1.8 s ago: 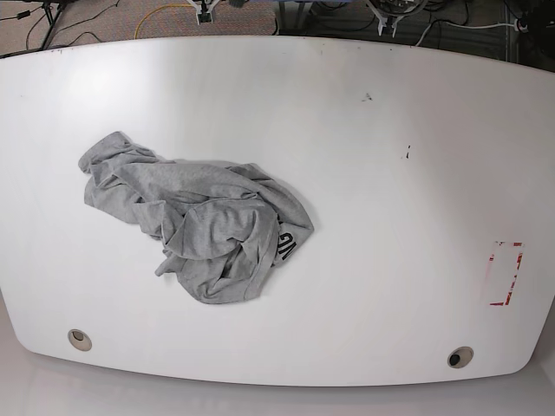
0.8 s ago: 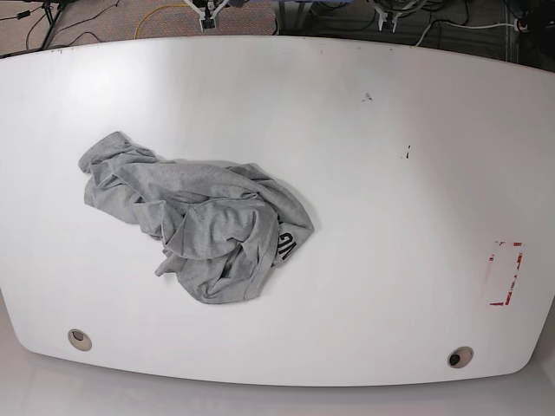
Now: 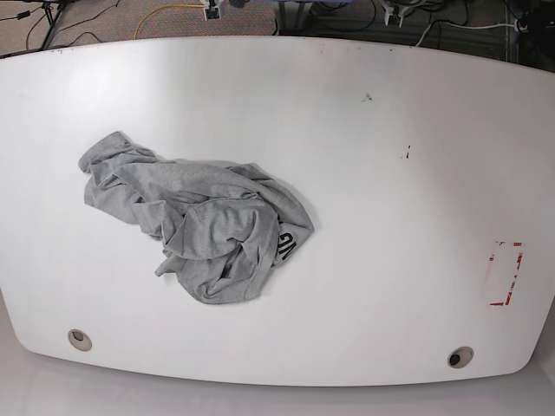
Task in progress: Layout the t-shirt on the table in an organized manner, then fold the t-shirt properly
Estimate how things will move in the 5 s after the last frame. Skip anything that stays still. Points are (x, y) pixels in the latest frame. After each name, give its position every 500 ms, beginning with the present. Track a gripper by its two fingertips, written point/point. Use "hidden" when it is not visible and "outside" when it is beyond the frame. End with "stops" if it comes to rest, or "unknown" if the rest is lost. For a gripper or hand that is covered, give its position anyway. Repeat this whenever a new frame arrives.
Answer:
robot's left gripper: (394, 5)/(387, 3) (414, 2)/outside outside outside (452, 20)/(442, 19) (458, 82)/(448, 82) (475, 136)/(445, 136) (477, 164)/(446, 163) (478, 165)/(447, 164) (479, 165)/(447, 164) (473, 161)/(443, 160)
robot's right gripper: (233, 1)/(224, 2) outside outside outside (201, 6)/(188, 8) (167, 70)/(154, 71) (161, 130)/(129, 129) (180, 203)/(147, 207) (180, 246)/(149, 249) (197, 242)/(170, 245) (182, 258)/(181, 258)

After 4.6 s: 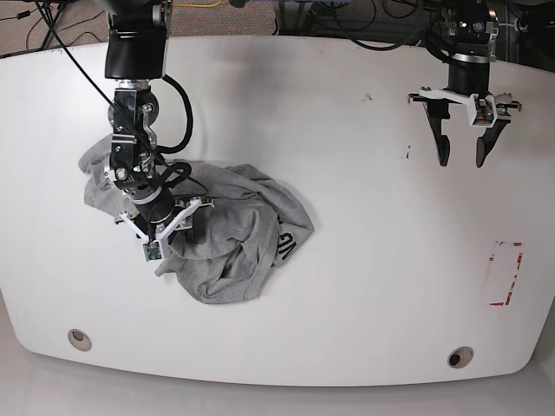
grey t-shirt: (206, 218) (206, 219) (211, 236) (256, 270) (300, 305) (345, 340) (371, 321) (304, 279) (257, 276) stops
robot's left gripper: (479, 165)/(447, 165) (464, 159)/(434, 157) (410, 178)/(380, 171) (376, 191)/(346, 182) (375, 194)/(345, 185) (368, 203)/(339, 195) (363, 208)/(335, 202) (377, 211)/(348, 206) (389, 209)/(360, 205) (382, 227)/(355, 226) (395, 236)/(373, 243)
robot's right gripper: (191, 244)/(175, 246) (182, 267)/(181, 267) (220, 342)/(219, 343) outside outside outside outside outside outside outside outside

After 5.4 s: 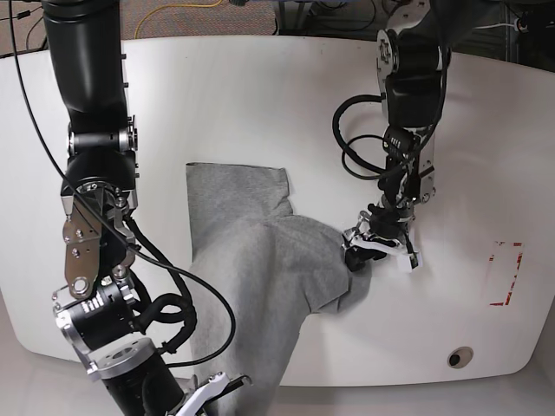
grey t-shirt: (258, 279) (256, 277) (254, 275) (263, 274) (288, 276) (314, 292) (336, 349) (314, 331) (286, 251) (305, 213) (325, 175)
robot's left gripper: (379, 253)/(360, 262) (367, 266)/(348, 276) (339, 266)/(336, 267) (341, 261)/(339, 262) (403, 268)/(401, 269) (458, 298)/(456, 298) (511, 365)/(509, 365) (495, 329)/(493, 329) (459, 220)/(457, 220) (473, 146)/(470, 147) (479, 139)/(477, 139)
robot's right gripper: outside outside outside outside outside outside outside outside (89, 290)/(88, 290) (102, 205)/(101, 205) (113, 167)/(112, 167)

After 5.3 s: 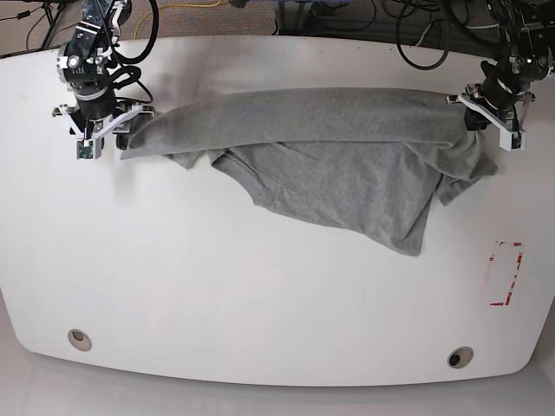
grey t-shirt: (336, 152) (338, 151) (341, 150) (341, 150) (341, 150) (341, 150) (340, 150) (333, 151) (319, 161) (300, 181) (294, 223)
robot's left gripper: (475, 133)/(473, 133) (470, 136)/(468, 136) (482, 137)/(480, 137) (482, 137)/(480, 137) (482, 137)/(480, 137) (482, 137)/(480, 137) (482, 137)/(480, 137) (482, 137)/(480, 137) (481, 145)/(479, 146) (475, 166)/(473, 166) (481, 219)/(478, 219)
robot's right gripper: (121, 152)/(105, 151) (139, 142)/(102, 139) (181, 194)/(142, 198) (264, 189)/(229, 202) (271, 207)/(238, 217) (299, 195)/(266, 207) (291, 202)/(281, 206) (278, 202)/(277, 203) (249, 215)/(247, 216) (214, 246)/(213, 247) (198, 277)/(196, 277)

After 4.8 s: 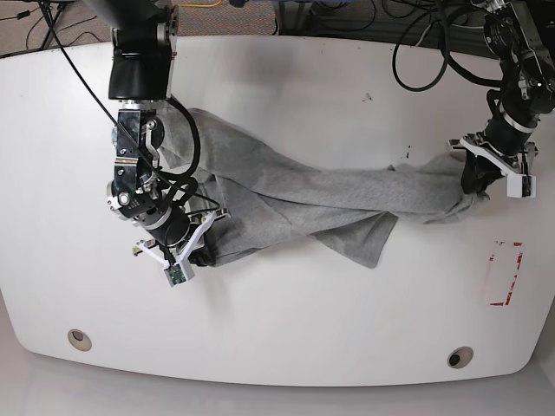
grey t-shirt: (288, 192) (303, 268) (319, 344) (315, 368) (290, 347) (249, 287) (219, 251) (212, 246) stops
robot's left gripper: (474, 191)/(472, 191) (492, 268)/(490, 268) (517, 352)/(514, 352) (520, 378)/(517, 378) (519, 376)/(516, 376) (500, 312)/(498, 312) (476, 212)/(475, 211) (468, 190)/(467, 190) (412, 222)/(411, 221) (372, 243)/(355, 242) (356, 252)/(328, 262)
robot's right gripper: (207, 261)/(205, 262) (182, 317)/(180, 318) (140, 411)/(138, 412) outside outside (89, 361)/(87, 361) (147, 218)/(146, 219) (177, 175)/(175, 176) (174, 189)/(172, 189) (186, 198)/(150, 207) (185, 202)/(149, 210)

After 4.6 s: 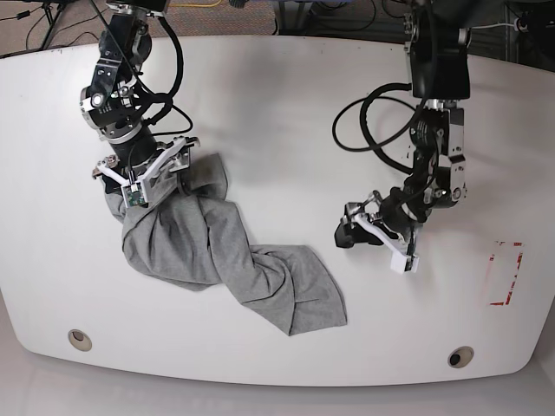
grey t-shirt: (212, 245) (212, 245) (212, 245) (212, 245) (231, 242) (262, 237) (289, 226) (297, 222) (300, 221) stops
robot's left gripper: (371, 246)/(345, 248) (349, 251)/(321, 261) (319, 263)/(291, 272) (305, 264)/(295, 267) (328, 265)/(327, 265) (365, 263)/(364, 263) (393, 235)/(392, 235) (402, 223)/(400, 223) (399, 217)/(398, 217) (399, 215)/(398, 215) (406, 215)/(405, 216)
robot's right gripper: (185, 198)/(149, 206) (185, 202)/(149, 210) (186, 202)/(149, 211) (185, 204)/(148, 213) (170, 205)/(134, 211) (180, 202)/(144, 206) (195, 220)/(162, 219) (241, 181)/(208, 189) (240, 171)/(208, 179) (238, 179)/(215, 184) (227, 186)/(225, 187)

